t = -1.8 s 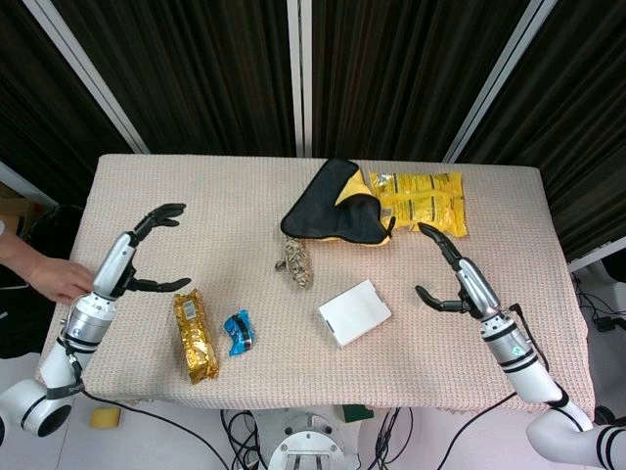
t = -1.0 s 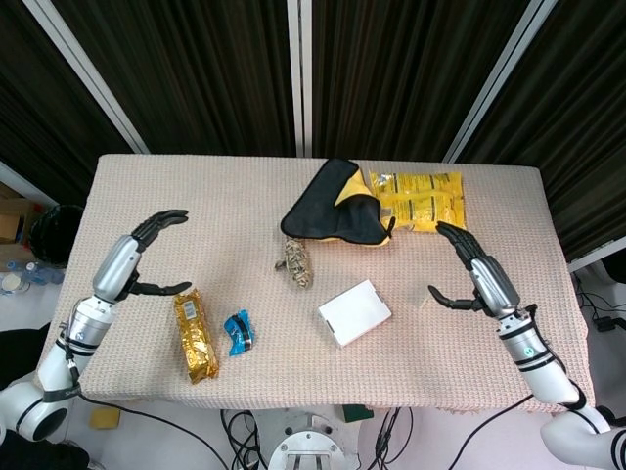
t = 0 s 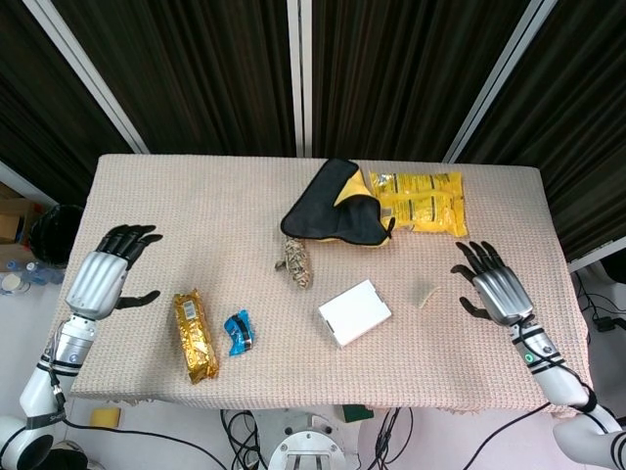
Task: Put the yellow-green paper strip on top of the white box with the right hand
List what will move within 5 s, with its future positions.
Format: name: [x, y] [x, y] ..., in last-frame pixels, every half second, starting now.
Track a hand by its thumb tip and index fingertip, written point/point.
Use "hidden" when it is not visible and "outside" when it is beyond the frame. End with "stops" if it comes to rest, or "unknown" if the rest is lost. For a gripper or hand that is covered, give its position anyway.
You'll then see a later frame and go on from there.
yellow-green paper strip: [427, 296] [427, 296] [427, 296] [428, 296] [430, 296] [411, 301] [382, 316] [369, 317] [364, 317] stops
left robot hand: [159, 292]/[162, 236] [159, 293]/[163, 237] [159, 294]/[163, 238] [158, 294]/[162, 237] [157, 293]/[161, 236] [146, 290]/[146, 234] [137, 292]/[135, 234] stops
right robot hand: [460, 298]/[451, 271] [444, 299]/[437, 279] [432, 300]/[428, 287] [428, 299]/[427, 293] [428, 298]/[427, 294] [410, 302]/[409, 298] [382, 317]/[380, 313] [370, 318]/[368, 314] [366, 317]/[364, 312] [366, 317]/[361, 312] [364, 317]/[347, 299]

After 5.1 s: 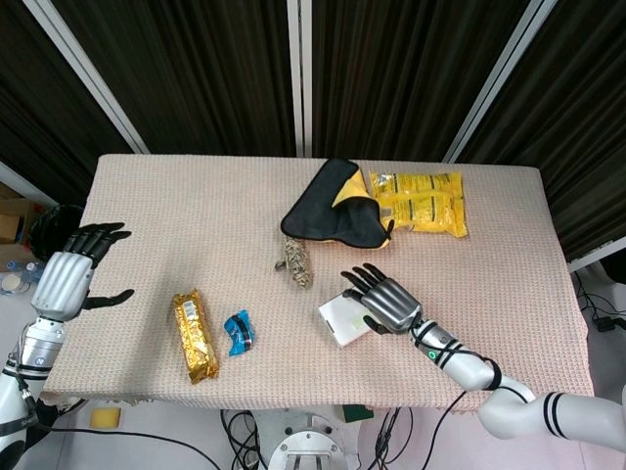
right robot hand: [364, 317]/[343, 296] [368, 306]/[346, 282] [383, 314]/[360, 294] [393, 319]/[370, 303] [395, 319]/[375, 306] [396, 318]/[378, 307] stops

